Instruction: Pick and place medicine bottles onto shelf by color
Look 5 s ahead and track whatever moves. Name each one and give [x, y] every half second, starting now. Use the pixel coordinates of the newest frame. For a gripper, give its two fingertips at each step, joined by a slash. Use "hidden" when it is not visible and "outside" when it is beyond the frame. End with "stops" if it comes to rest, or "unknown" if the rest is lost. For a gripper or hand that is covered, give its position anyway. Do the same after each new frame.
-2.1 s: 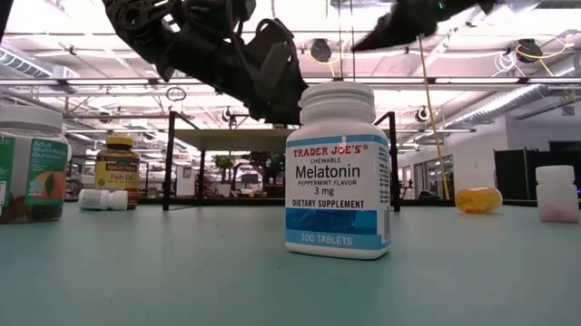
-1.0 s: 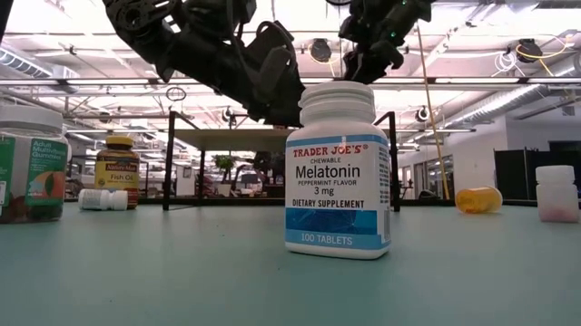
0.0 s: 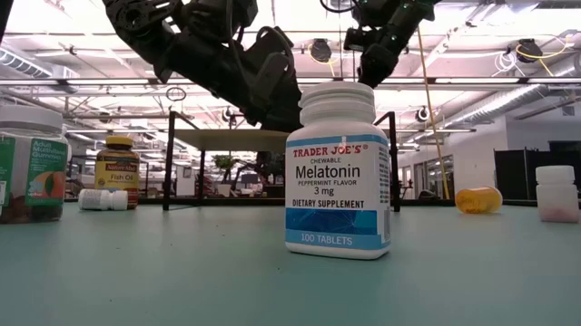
robot's right gripper: [353, 101]/[352, 102] [355, 103]/[358, 104] [354, 96]/[357, 98] [361, 86]/[364, 90] [346, 78]/[351, 78] [342, 94]/[349, 95] [355, 104]/[355, 104] [349, 101]/[349, 101] [347, 101]/[347, 101] [348, 97]/[348, 97] [355, 81]/[355, 81]

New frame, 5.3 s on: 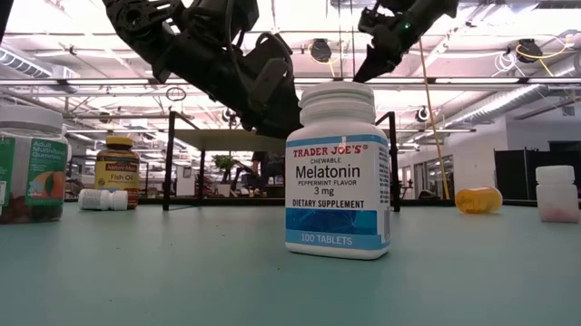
robot's left gripper: [309, 139]/[323, 133] [309, 138]/[324, 132] [310, 138]/[324, 132] [309, 139]/[324, 132] [308, 141]/[323, 134] [308, 140]/[323, 133] [306, 141]/[322, 135] [302, 147]/[318, 142] stops
robot's right gripper: [354, 84]/[354, 84] [362, 93]/[362, 93] [360, 92]/[360, 92] [357, 81]/[357, 81] [350, 91]/[350, 91] [337, 102]/[337, 102] [341, 109]/[341, 109] [345, 108]/[345, 108] [347, 107]/[347, 107] [349, 110]/[349, 110] [350, 112]/[350, 112]

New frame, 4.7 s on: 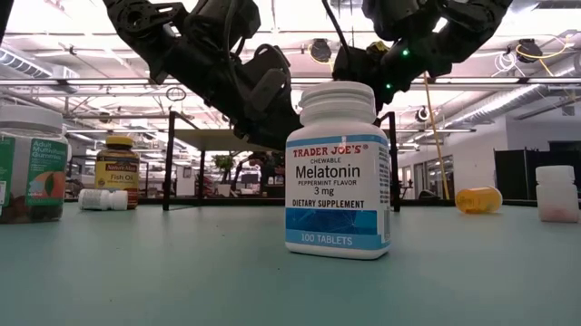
small translucent white bottle: [556, 194] [556, 194] [556, 194] [556, 194] [556, 194] [556, 194] [556, 194] [533, 186] [481, 159] [418, 115] [359, 74]
robot's left gripper: [300, 151]/[315, 145] [300, 150]/[316, 145] [306, 141]/[322, 134] [314, 128]/[329, 122] [331, 96]/[343, 86] [331, 98]/[343, 87] [329, 105]/[341, 93] [328, 106]/[339, 97] [329, 105]/[339, 98] [327, 112]/[337, 104] [297, 154]/[310, 151]
robot's right gripper: [350, 110]/[350, 110] [348, 109]/[348, 109] [351, 77]/[351, 77] [425, 69]/[425, 71] [538, 110]/[530, 124] [555, 127]/[546, 138] [566, 165]/[554, 172] [547, 168]/[540, 173] [491, 140]/[485, 149] [410, 90]/[403, 99] [367, 50]/[363, 58]

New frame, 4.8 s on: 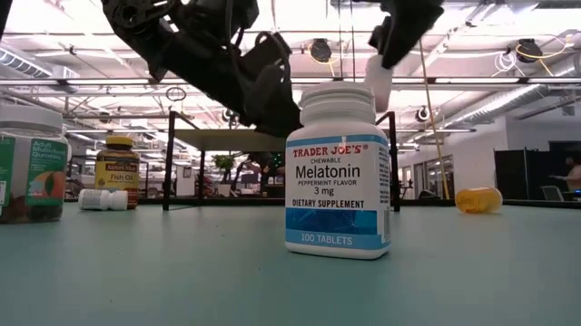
small translucent white bottle: [378, 83] [332, 59] hidden hidden hidden hidden hidden hidden hidden hidden hidden
robot's left gripper: [307, 139]/[320, 138] [277, 176]/[291, 176] [272, 181]/[284, 184] [269, 184]/[279, 189] [265, 189]/[276, 192] [265, 188]/[275, 192] [268, 185]/[277, 191] [274, 179]/[285, 182] [275, 178]/[286, 181] [282, 170]/[291, 175] [282, 169]/[291, 175]
robot's right gripper: [384, 67]/[379, 76] [330, 28]/[330, 34] [317, 98]/[321, 99] [324, 120]/[327, 122] [325, 121]/[329, 122] [325, 117]/[329, 119] [354, 51]/[356, 57] outside/[424, 2] [507, 87]/[500, 92] [504, 159]/[492, 156] [496, 181]/[478, 175]

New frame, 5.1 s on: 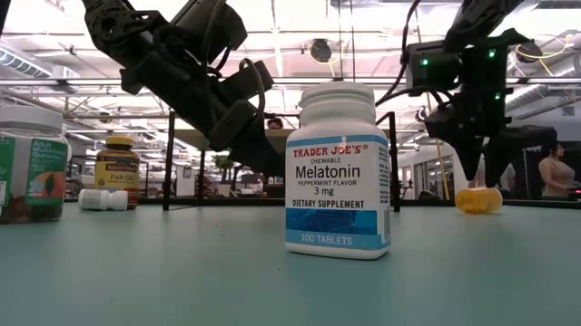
robot's right gripper: [492, 182]/[474, 176] [485, 194]/[467, 187] [483, 200]/[467, 194] [486, 203]/[470, 198] [494, 202]/[479, 197] [514, 201]/[499, 201] [503, 179]/[493, 183] [473, 163]/[471, 168] [491, 159]/[490, 169] [473, 175]/[479, 175] [452, 174]/[466, 171]

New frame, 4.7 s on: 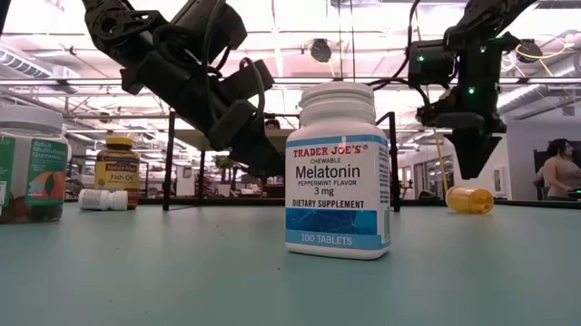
orange pill bottle: [469, 200] [469, 200] [469, 200] [432, 170] [393, 116] [353, 58] [336, 36] [333, 41] [331, 55] [328, 68] [327, 72]
robot's left gripper: [284, 168]/[291, 174] [282, 170]/[290, 175] [282, 171]/[289, 177] [285, 166]/[294, 171] [316, 115]/[327, 99] [329, 38]/[340, 14] [330, 46]/[343, 23] [337, 42]/[352, 25] [338, 54]/[346, 47] [333, 72]/[342, 65] [330, 85]/[339, 79]
robot's right gripper: [466, 175]/[473, 174] [452, 175]/[471, 171] [467, 205]/[484, 203] [429, 175]/[438, 179] [369, 68]/[358, 79] [333, 65]/[330, 69] [322, 65]/[320, 68] [320, 61]/[320, 66] [337, 85]/[337, 88] [360, 18]/[351, 41] [323, 47]/[319, 68]

